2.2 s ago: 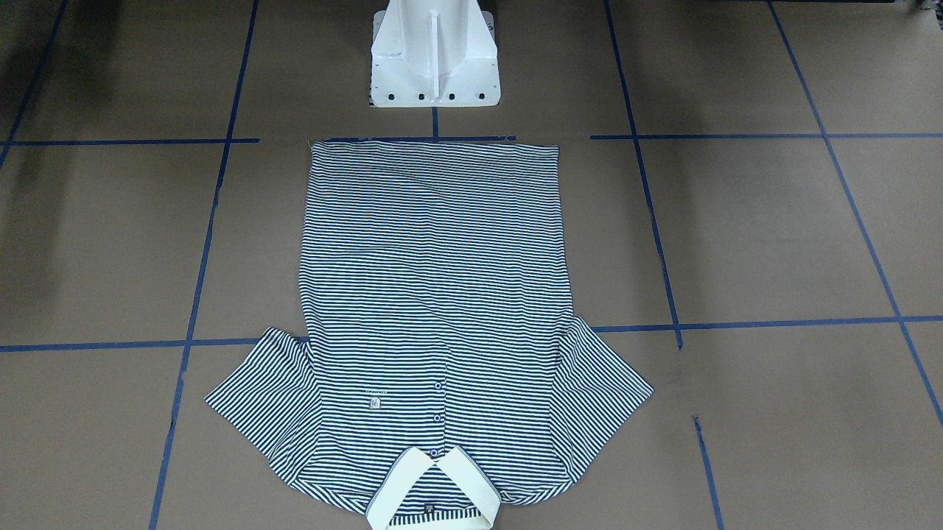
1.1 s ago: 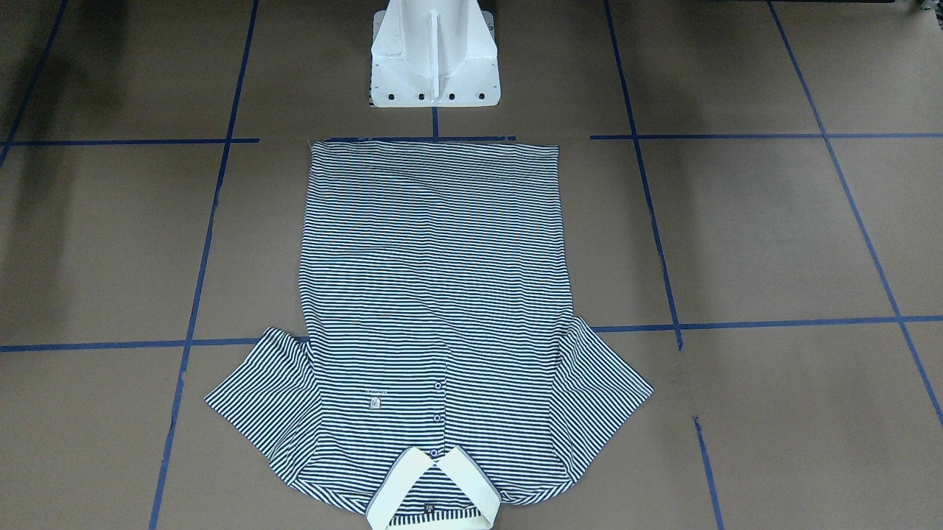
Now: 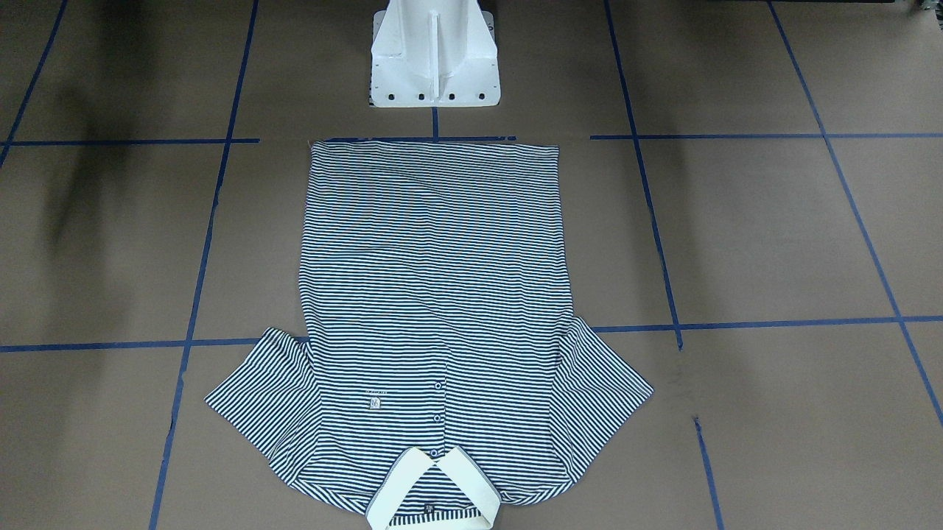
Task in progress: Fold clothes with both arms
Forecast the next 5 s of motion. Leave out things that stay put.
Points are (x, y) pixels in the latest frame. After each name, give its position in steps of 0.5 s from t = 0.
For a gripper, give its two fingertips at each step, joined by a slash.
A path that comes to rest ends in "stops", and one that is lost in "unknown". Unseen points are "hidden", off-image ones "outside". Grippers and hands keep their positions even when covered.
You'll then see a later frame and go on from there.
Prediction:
robot's left gripper: outside outside (869, 293)/(821, 264) (807, 309)/(761, 282) (800, 305)/(754, 278) stops
robot's right gripper: outside (143, 312)/(84, 332) (210, 363)/(159, 368) (226, 386)/(180, 385) (229, 395)/(189, 393) (223, 398)/(200, 396) (212, 398)/(212, 398) (252, 394)/(252, 394) (358, 390)/(358, 390) (362, 420)/(362, 420) (355, 433)/(323, 426)

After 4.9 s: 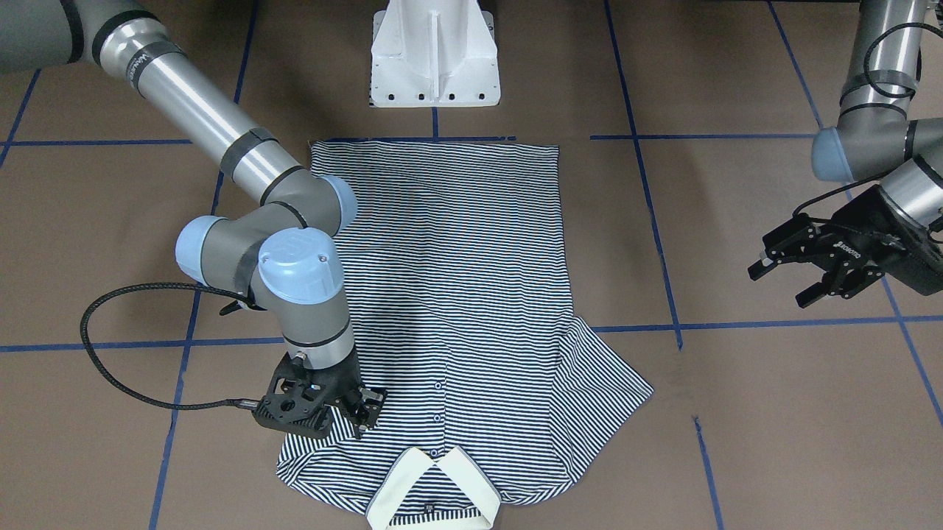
robot's left gripper: (795, 304)/(751, 278) (812, 318)/(765, 297) (828, 332)/(777, 314) (715, 353)/(668, 340) (663, 371)/(619, 368) (674, 388)/(633, 390) (664, 387)/(628, 389) (640, 392)/(638, 393) (619, 395)/(618, 395) (559, 390)/(559, 390) (537, 400)/(536, 400)
robot's right gripper: (361, 433)/(335, 427) (359, 410)/(302, 404) (347, 412)/(286, 411) (255, 434)/(190, 438) (158, 445)/(89, 453) (160, 442)/(91, 450) (160, 441)/(91, 450) (158, 440)/(89, 448) (161, 439)/(92, 448) (165, 438)/(96, 447) (171, 435)/(104, 444)

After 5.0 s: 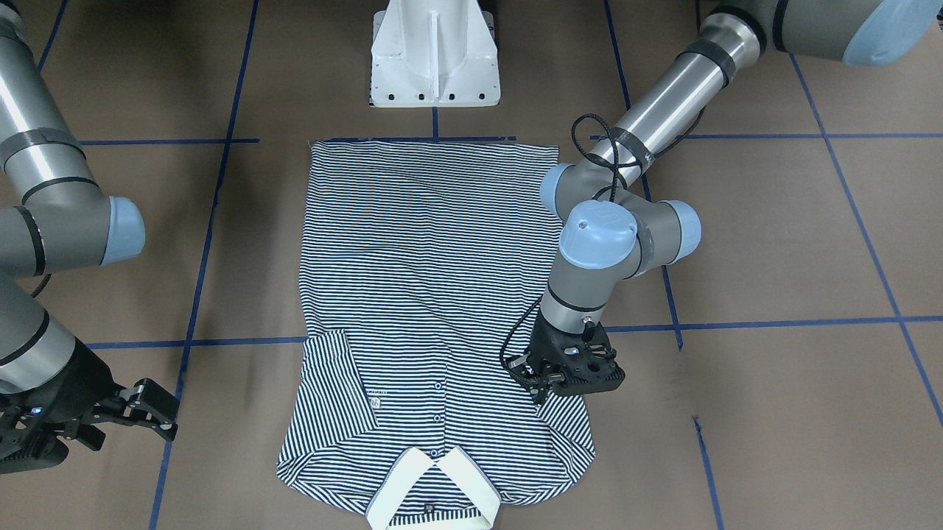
robot's left gripper: (537, 400)/(536, 400) (535, 390)/(522, 391) (553, 333)/(511, 330) (548, 296)/(512, 283) (536, 270)/(503, 249) (531, 265)/(498, 242) (532, 265)/(499, 243) (539, 263)/(506, 240) (545, 263)/(512, 241) (535, 243)/(503, 221) (554, 203)/(522, 192)
robot's right gripper: (172, 435)/(104, 444) (241, 406)/(180, 411) (331, 297)/(282, 296) (291, 215)/(254, 206) (289, 188)/(258, 168) (307, 171)/(276, 152) (327, 154)/(296, 138) (330, 153)/(306, 140) (316, 153)/(315, 152) (320, 148)/(319, 148) (324, 144)/(323, 144)

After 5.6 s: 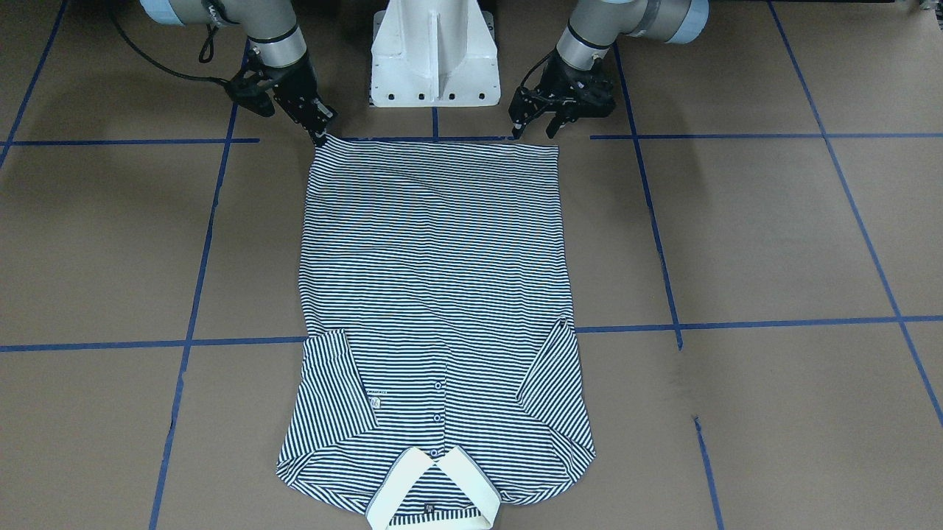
striped polo shirt: (436, 334) (436, 334) (436, 334) (436, 334) (436, 328) (434, 305) (432, 282) (435, 311) (439, 342) (440, 354) (439, 356)
robot's left gripper: (545, 138)/(514, 138) (544, 134)/(515, 136) (553, 142)/(524, 145) (558, 146)/(532, 149) (552, 154)/(551, 154) (539, 117)/(539, 118) (530, 81)/(529, 81) (534, 149)/(533, 149) (585, 299)/(584, 299) (612, 364)/(611, 364) (609, 379)/(608, 379)
robot's right gripper: (322, 145)/(322, 145) (321, 146)/(321, 145) (320, 146)/(320, 146) (320, 146)/(320, 146) (319, 147)/(318, 147) (321, 126)/(321, 126) (296, 90)/(296, 89) (304, 164)/(303, 164) (299, 291)/(298, 291) (272, 380)/(271, 379) (269, 396)/(268, 396)

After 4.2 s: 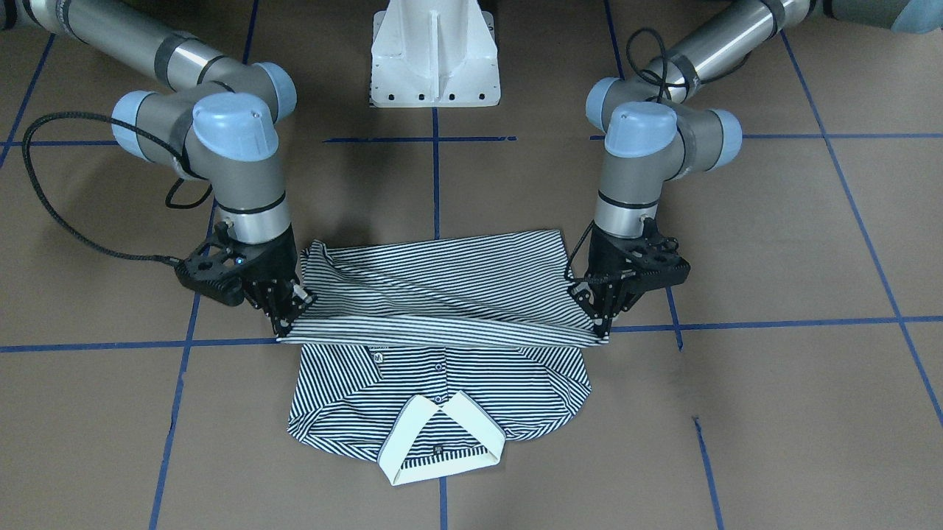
striped polo shirt: (441, 352) (440, 354) (439, 356) (439, 356) (439, 356) (439, 356) (439, 356) (439, 356) (439, 356) (439, 356) (425, 328)
robot's left gripper: (600, 334)/(600, 334) (614, 368)/(613, 369) (606, 384)/(605, 384) (603, 388)/(602, 388) (604, 388)/(598, 390) (603, 387)/(589, 389) (613, 375)/(596, 377) (624, 371)/(605, 373) stops
robot's right gripper: (286, 331)/(285, 330) (268, 389)/(267, 388) (268, 398)/(267, 398) (268, 400)/(267, 399) (282, 401)/(276, 398) (299, 399)/(283, 391) (317, 335)/(287, 324) (336, 280)/(308, 269) (329, 278)/(302, 266) (318, 279)/(293, 267) (310, 275)/(303, 273)

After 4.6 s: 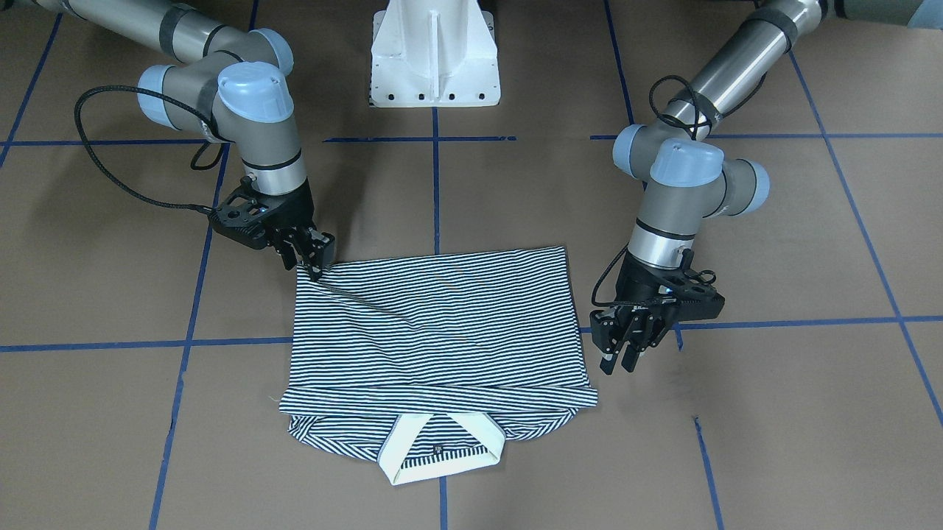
striped polo shirt: (439, 356) (422, 322) (405, 288) (390, 255) (385, 235) (380, 215) (376, 200) (376, 200) (376, 200) (377, 200) (391, 213)
robot's left gripper: (626, 371)/(605, 373) (625, 371)/(605, 373) (624, 370)/(604, 373) (615, 368)/(595, 370) (550, 302)/(530, 301) (526, 236)/(504, 236) (520, 213)/(497, 217) (521, 197)/(497, 204) (520, 195)/(496, 201) (523, 202)/(503, 207) (530, 219)/(529, 219)
robot's right gripper: (317, 279)/(293, 268) (308, 274)/(305, 273) (298, 220)/(297, 220) (323, 99)/(322, 98) (338, 53)/(324, 51) (321, 102)/(283, 95) (292, 154)/(250, 149) (288, 165)/(245, 159) stops

